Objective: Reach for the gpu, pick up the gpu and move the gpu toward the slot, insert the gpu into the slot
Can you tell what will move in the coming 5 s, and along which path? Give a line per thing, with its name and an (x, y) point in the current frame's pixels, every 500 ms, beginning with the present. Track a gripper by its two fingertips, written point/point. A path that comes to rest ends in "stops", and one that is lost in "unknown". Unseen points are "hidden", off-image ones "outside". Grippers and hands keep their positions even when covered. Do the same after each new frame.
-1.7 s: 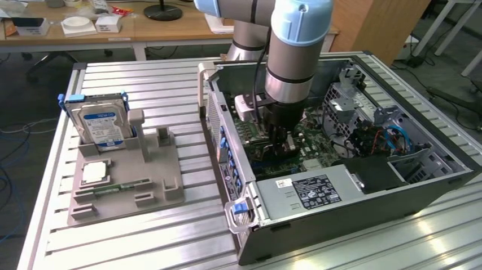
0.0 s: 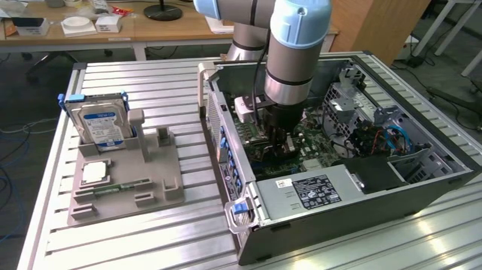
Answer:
gripper: (271, 152)/(274, 158) (271, 152)/(274, 158) (271, 152)/(274, 158) (271, 152)/(274, 158) (271, 152)/(274, 158) (271, 152)/(274, 158) (271, 151)/(274, 159) (271, 149)/(275, 158) (272, 147)/(276, 155) (273, 144)/(277, 152) (274, 141)/(278, 149)

